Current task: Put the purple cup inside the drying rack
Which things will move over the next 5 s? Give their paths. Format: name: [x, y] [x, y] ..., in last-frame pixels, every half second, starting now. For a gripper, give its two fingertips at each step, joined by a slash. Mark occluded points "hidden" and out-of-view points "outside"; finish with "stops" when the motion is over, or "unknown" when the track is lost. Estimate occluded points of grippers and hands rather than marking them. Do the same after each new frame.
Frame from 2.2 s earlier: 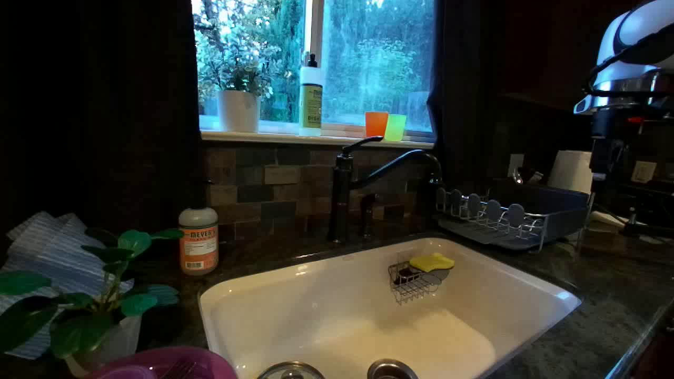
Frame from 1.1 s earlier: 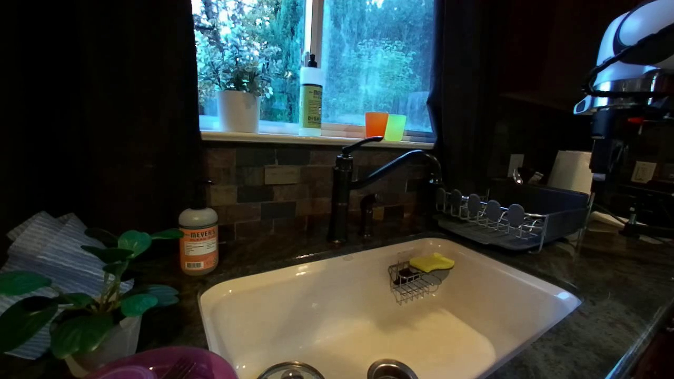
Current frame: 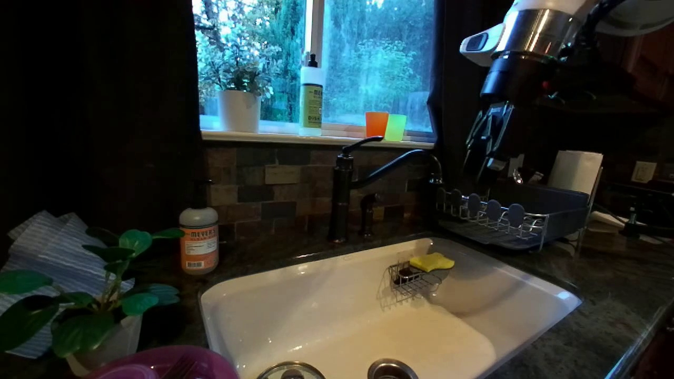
black robot gripper: [488, 183]/[465, 175] [442, 190]/[418, 180] [333, 256]/[314, 215] [242, 301]/[233, 244] [176, 341]/[182, 275] [115, 377]/[136, 302] [134, 355]/[155, 291] [116, 350]/[153, 286] [100, 336]/[156, 282] [71, 356]/[157, 313] [49, 378]/[154, 347]

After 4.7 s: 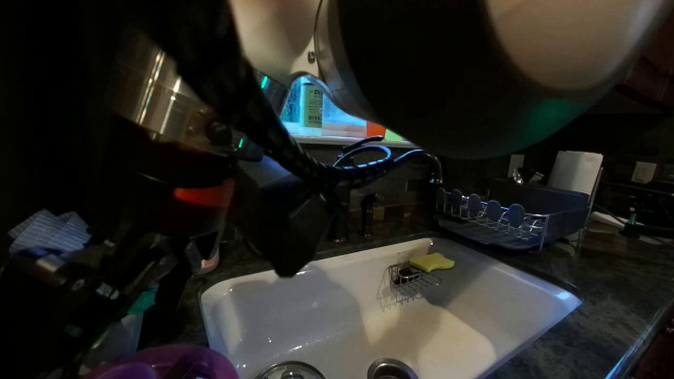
purple cup: [126, 375] [126, 375] [126, 375] [126, 375] [126, 375] [126, 375] [126, 375] [126, 375] [126, 375] [184, 310] [242, 244]
black robot gripper: [47, 378]/[154, 337] [50, 378]/[154, 352] [34, 371]/[149, 331] [16, 363]/[144, 308] [22, 359]/[156, 295] [29, 368]/[167, 323] [16, 378]/[156, 378] [44, 378]/[176, 378] [68, 378]/[168, 378] [131, 309]/[228, 304] [193, 238]/[288, 230]

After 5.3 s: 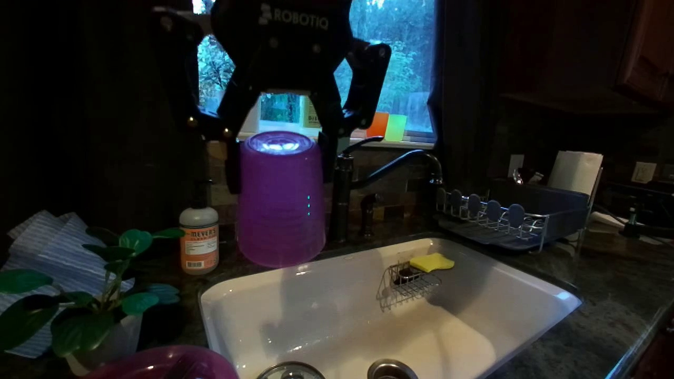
purple cup: [280, 201] [368, 133] [584, 13] [595, 15] [583, 15] [598, 8] [621, 11] [632, 23] [593, 60] [564, 93] [551, 114]
black robot gripper: [235, 192]/[327, 180] [332, 125]/[407, 117] [546, 0]/[635, 0] [561, 0]/[642, 0] [552, 0]/[624, 0] [569, 0]/[633, 0] [595, 0]/[653, 1] [610, 8]/[661, 11] [577, 46]/[618, 54] [551, 80]/[586, 91] [540, 102]/[572, 113]

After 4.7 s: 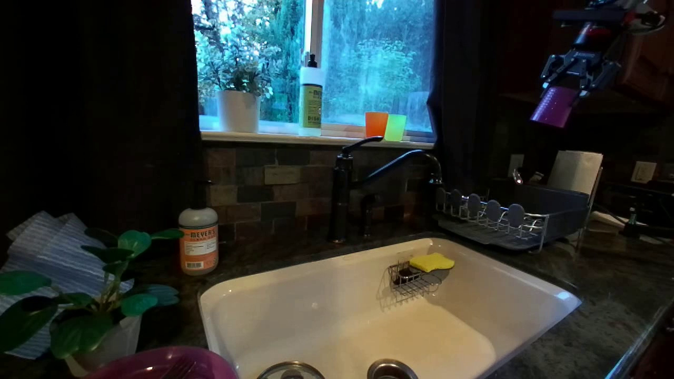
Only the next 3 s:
purple cup: [554, 106] [546, 123] [513, 165] [501, 184] [504, 192] [501, 194] [496, 200]
black robot gripper: [541, 95]/[575, 105] [537, 110]/[567, 121] [504, 154]/[530, 162] [492, 172]/[517, 181] [497, 181]/[517, 189] [495, 184]/[513, 192] [490, 189]/[509, 197]

